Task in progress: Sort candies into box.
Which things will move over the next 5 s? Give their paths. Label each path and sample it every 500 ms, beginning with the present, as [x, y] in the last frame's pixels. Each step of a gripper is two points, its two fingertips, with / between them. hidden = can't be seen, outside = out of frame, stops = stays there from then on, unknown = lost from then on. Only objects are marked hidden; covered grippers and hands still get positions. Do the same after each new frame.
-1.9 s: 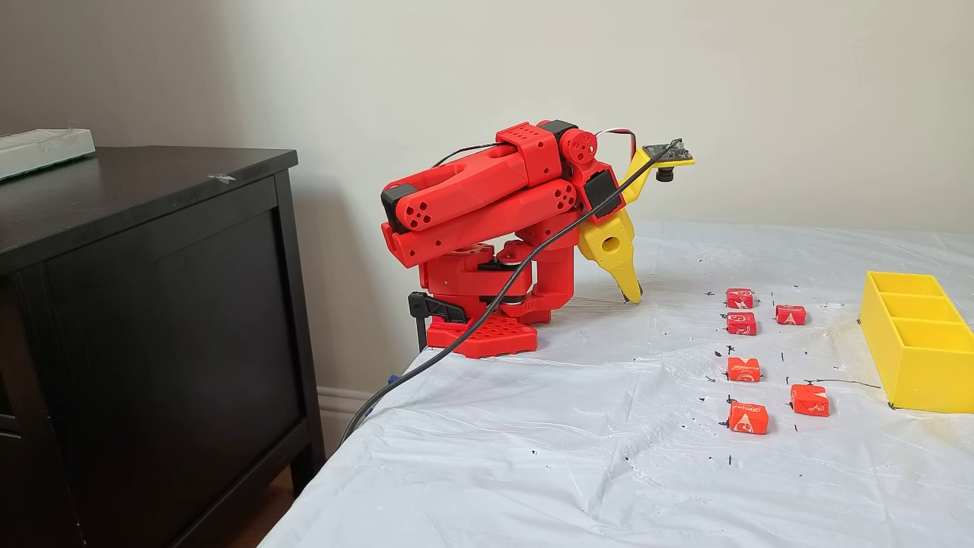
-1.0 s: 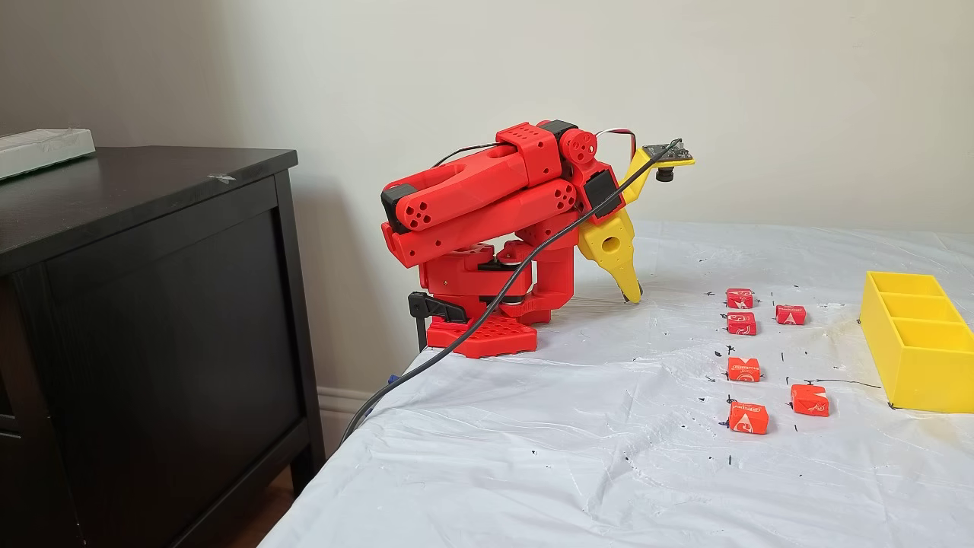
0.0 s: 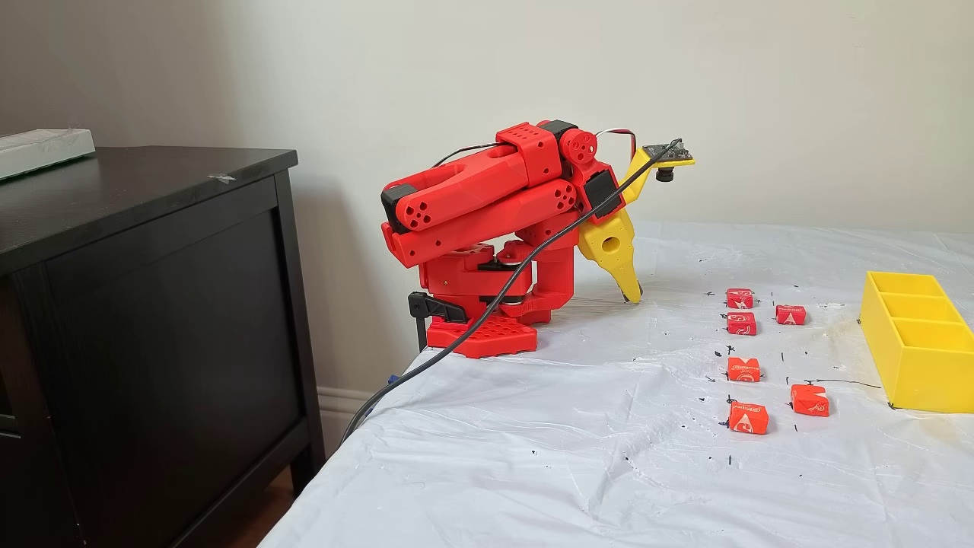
yellow and red gripper: [636, 301]/[639, 294] [631, 299]/[635, 293] [639, 278]/[645, 272] [667, 207]/[676, 199] [681, 196]/[690, 191] [697, 237]/[706, 236] [702, 237]/[737, 236] [711, 257]/[772, 251] [709, 279]/[773, 276] [708, 294]/[773, 291] [705, 304]/[771, 303]

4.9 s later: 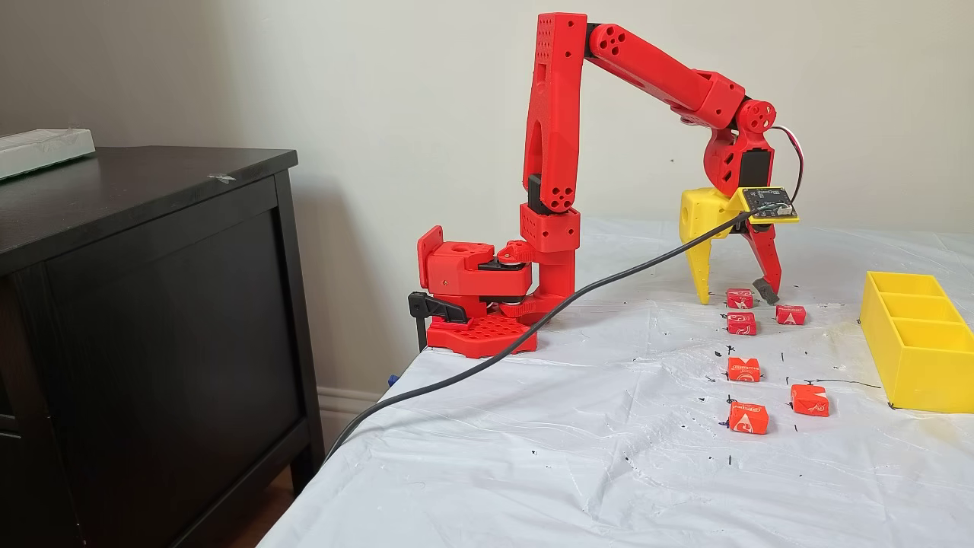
red wrapped candy: [740, 298] [740, 298] [736, 298] [735, 265] [863, 227] hidden hidden hidden hidden hidden hidden
yellow and red gripper: [705, 304]/[772, 303] [706, 304]/[770, 303] [715, 303]/[750, 302] [715, 272]/[746, 271] [845, 239]/[878, 230] [860, 252]/[913, 232] [875, 266]/[948, 235] [856, 272]/[932, 242] [815, 273]/[882, 253] [782, 278]/[841, 266] [779, 297]/[839, 286]

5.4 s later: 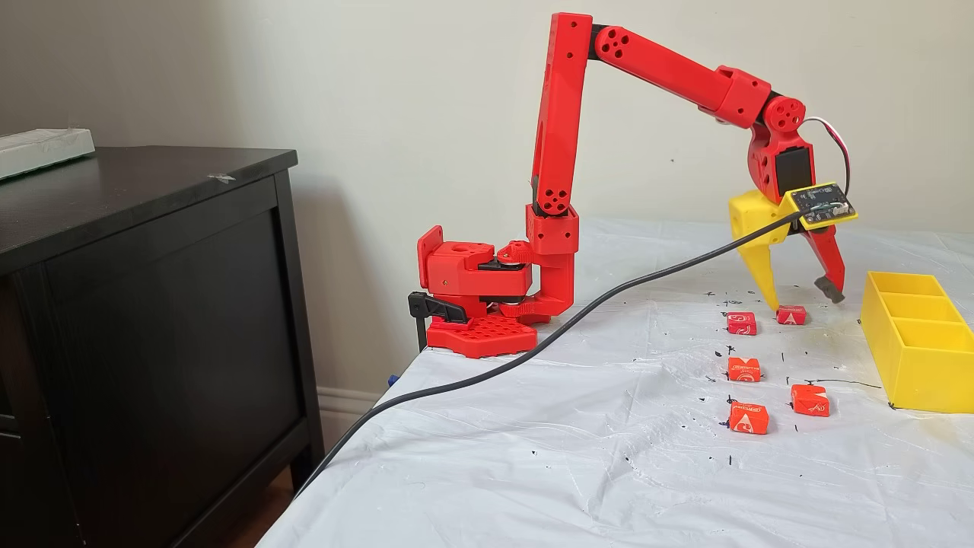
red wrapped candy: [790, 315] [790, 315] [790, 315] [790, 315] [790, 315] [790, 315] [782, 308] [773, 298] [896, 230] [915, 272] hidden
yellow and red gripper: [776, 312]/[837, 301] [774, 317]/[834, 309] [772, 322]/[831, 317] [762, 320]/[820, 317] [764, 316]/[821, 313] [768, 319]/[824, 317] [762, 312]/[807, 311] [755, 301]/[785, 301] [880, 241]/[912, 228] [895, 282]/[928, 272] [892, 291]/[972, 253]

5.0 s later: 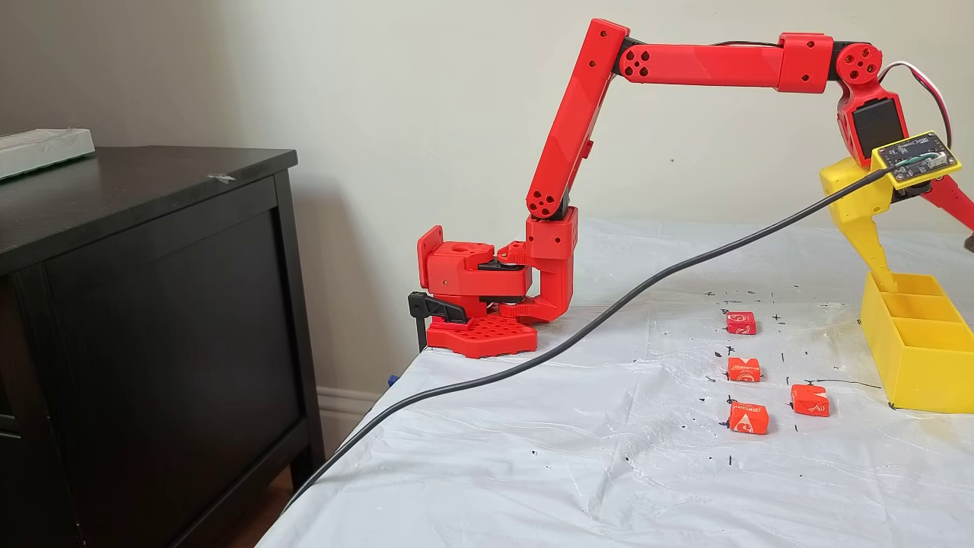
red wrapped candy: [741, 323] [741, 323] [741, 323] [741, 323] [741, 323] [741, 323] [737, 322] [787, 283] [864, 272] [920, 294] [927, 304]
yellow and red gripper: [892, 291]/[972, 253] [814, 285]/[857, 267] [745, 285]/[774, 283] [721, 304]/[791, 299] [709, 318]/[788, 311] [708, 327]/[781, 323] [711, 328]/[758, 326] [769, 291]/[801, 286] [846, 281]/[882, 273] [900, 304]/[941, 295] [904, 315]/[952, 297]

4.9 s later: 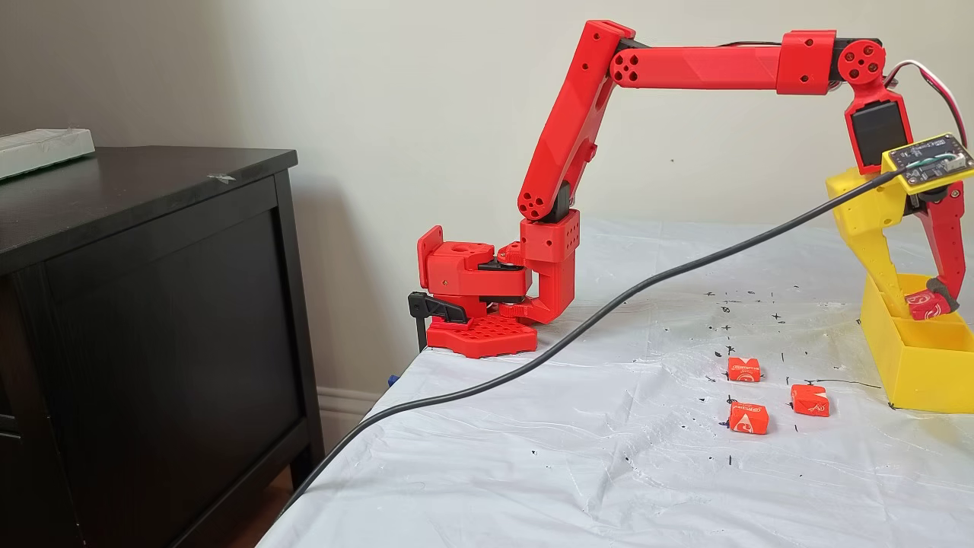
orange wrapped candy: [744, 368] [744, 368] [744, 368] [744, 368] [744, 368] [744, 368] [744, 368] [744, 368] [738, 366] [729, 361] [795, 309]
yellow and red gripper: [904, 315]/[947, 306] [903, 317]/[972, 259] [828, 301]/[839, 298] [743, 320]/[760, 320] [721, 334]/[798, 330] [713, 359]/[792, 358] [704, 370]/[782, 372] [705, 373]/[781, 375] [707, 371]/[766, 373] [709, 365]/[743, 367] [776, 317]/[811, 313]

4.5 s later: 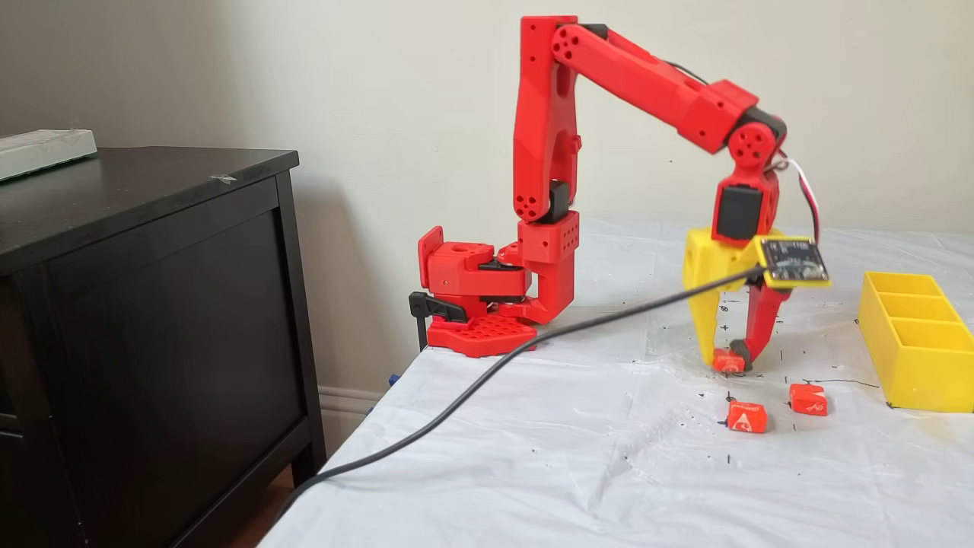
orange wrapped candy: [729, 361] [795, 309] [861, 258] hidden hidden hidden hidden hidden hidden hidden hidden
yellow and red gripper: [709, 365]/[743, 367] [776, 317]/[811, 313] [844, 268]/[878, 259] [874, 252]/[919, 237] [880, 259]/[941, 237] [886, 266]/[963, 236] [860, 285]/[912, 266] [834, 304]/[861, 296] [807, 327]/[839, 328] [784, 354]/[861, 358] [772, 376]/[869, 383]

